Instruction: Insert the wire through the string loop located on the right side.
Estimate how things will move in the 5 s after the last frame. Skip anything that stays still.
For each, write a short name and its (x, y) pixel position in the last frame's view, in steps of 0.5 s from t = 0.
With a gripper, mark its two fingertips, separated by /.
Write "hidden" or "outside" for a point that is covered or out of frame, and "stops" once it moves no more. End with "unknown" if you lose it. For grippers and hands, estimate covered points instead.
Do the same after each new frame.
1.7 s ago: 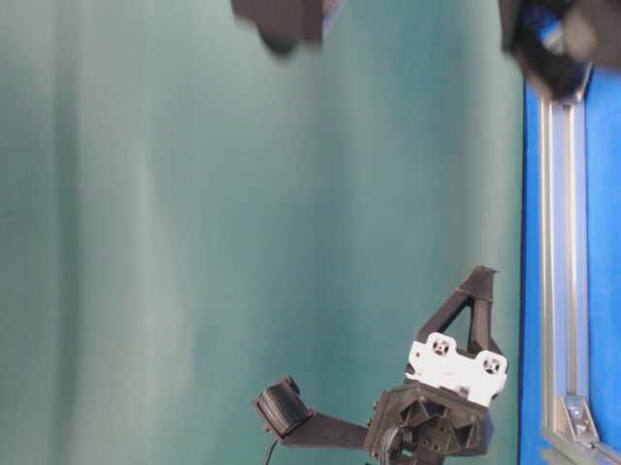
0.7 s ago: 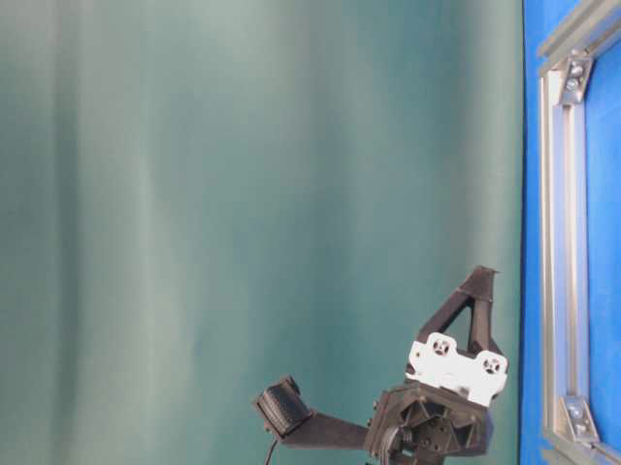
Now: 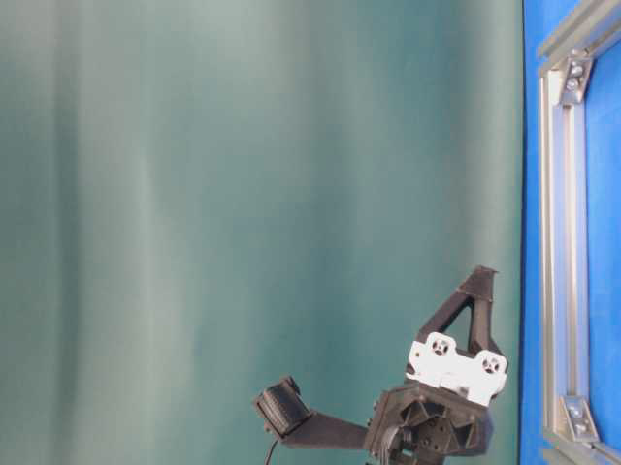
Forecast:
left gripper: (490, 268)/(487, 266) (490, 268)/(487, 266) (490, 268)/(487, 266) (490, 268)/(487, 266) (490, 268)/(487, 266) (490, 268)/(487, 266) (490, 268)/(487, 266) (490, 268)/(487, 266) (519, 259)/(515, 257) (556, 228)/(552, 226) (594, 192)/(589, 189)

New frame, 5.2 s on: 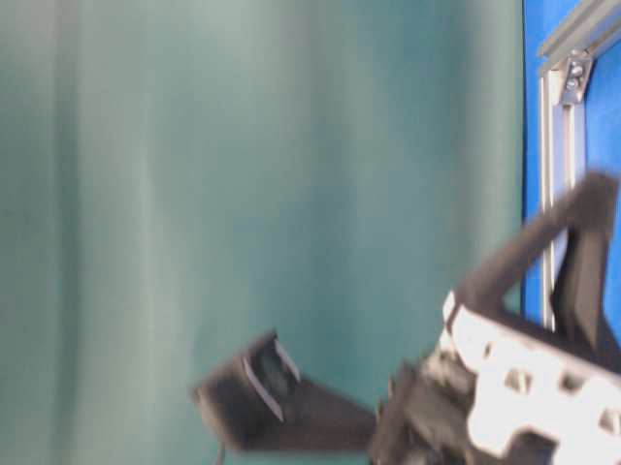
left gripper: (609, 177)/(604, 174) (604, 1)/(598, 1) outside outside outside outside outside outside outside outside outside

